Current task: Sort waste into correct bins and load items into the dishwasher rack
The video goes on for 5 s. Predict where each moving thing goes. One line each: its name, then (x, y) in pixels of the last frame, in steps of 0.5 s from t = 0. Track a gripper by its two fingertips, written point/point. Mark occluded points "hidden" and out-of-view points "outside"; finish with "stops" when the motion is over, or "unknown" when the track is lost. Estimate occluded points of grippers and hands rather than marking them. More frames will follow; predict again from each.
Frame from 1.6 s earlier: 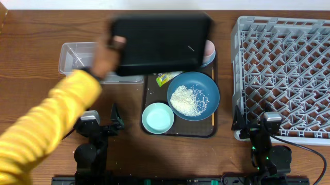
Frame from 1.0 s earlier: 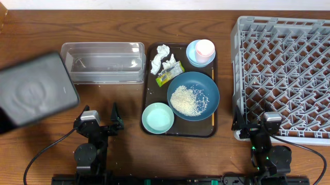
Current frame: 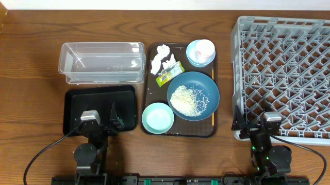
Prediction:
robot's left gripper: (89, 107)/(114, 104) (89, 107)/(114, 104) (89, 107)/(114, 104) (89, 107)/(114, 104) (89, 107)/(114, 104) (89, 107)/(114, 104) (89, 107)/(114, 104) (89, 107)/(114, 104) (89, 107)/(114, 104) (89, 107)/(114, 104) (96, 106)/(119, 104)

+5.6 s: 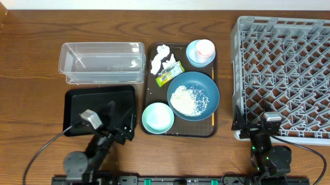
robot's left gripper: (113, 102)/(132, 109) (104, 101)/(128, 97) (121, 90)/(144, 88) (144, 80)/(170, 82) (170, 91)/(193, 96) (187, 112)/(208, 121) (201, 102)/(221, 111) (200, 89)/(221, 96) (201, 99)/(221, 107) (202, 98)/(222, 106) (203, 101)/(220, 110)

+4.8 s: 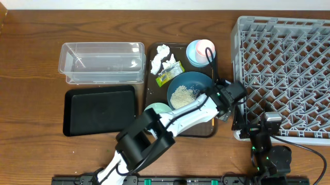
dark blue plate: (193, 96) (192, 96) (192, 96) (192, 96) (192, 96) (191, 95) (190, 95) (190, 95) (190, 96) (188, 93) (185, 87)
pile of white rice: (187, 101) (186, 101) (186, 100) (186, 100) (186, 100) (185, 100) (185, 100) (184, 100) (185, 101) (183, 98) (180, 93)
robot's left gripper: (204, 100)/(223, 110) (204, 101)/(220, 109) (204, 100)/(220, 108) (205, 100)/(219, 107) (206, 101)/(219, 107) (206, 102)/(217, 108) (209, 104)/(215, 107) (214, 109)/(215, 110) (214, 108)/(214, 109) (215, 107)/(215, 107) (217, 103)/(217, 103)

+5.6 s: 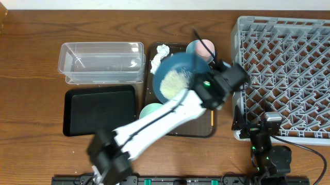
dark blue plate: (181, 79) (144, 68) (121, 77) (97, 92) (108, 96) (117, 94) (122, 92) (124, 91) (123, 90) (123, 94) (118, 93)
pile of white rice: (176, 86) (139, 76) (121, 86) (99, 101) (108, 107) (116, 106) (119, 104) (120, 103) (119, 101) (113, 106) (110, 108)
robot's left gripper: (209, 89)/(209, 89) (173, 71)/(174, 71) (151, 72)/(152, 72) (124, 73)/(125, 73) (132, 81)/(133, 80) (140, 81)/(141, 81) (145, 80)/(146, 80) (138, 76)/(138, 76) (134, 75)/(135, 74) (127, 80)/(127, 80) (119, 75)/(119, 75)

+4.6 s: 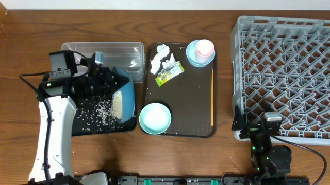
dark blue plate: (123, 95) (117, 92) (111, 90) (108, 93) (104, 95) (100, 96) (96, 97) (115, 94) (135, 91) (160, 88) (183, 83)
robot's left gripper: (127, 79)/(127, 78) (118, 75)/(118, 74) (106, 76)/(106, 76) (99, 83)/(99, 83) (95, 84)/(94, 83) (86, 83)/(86, 83) (86, 84)/(86, 84) (90, 84)/(90, 84) (118, 86)/(119, 86) (181, 94)/(181, 95) (206, 93)/(207, 94)

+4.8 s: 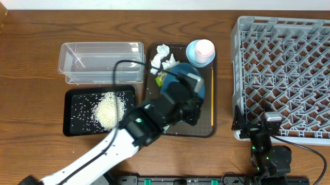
dark blue plate: (182, 86) (183, 81) (186, 85) (188, 90) (189, 91) (189, 91) (189, 91) (189, 91) (189, 91) (189, 91) (191, 93)
robot's left gripper: (204, 99)/(204, 99) (206, 94)/(207, 95) (208, 97)/(209, 98) (208, 104)/(210, 105) (205, 102)/(212, 106) (170, 74)/(185, 79) (153, 57)/(172, 62) (162, 49)/(178, 56) (162, 54)/(177, 62) (161, 59)/(174, 66) (160, 65)/(173, 72)

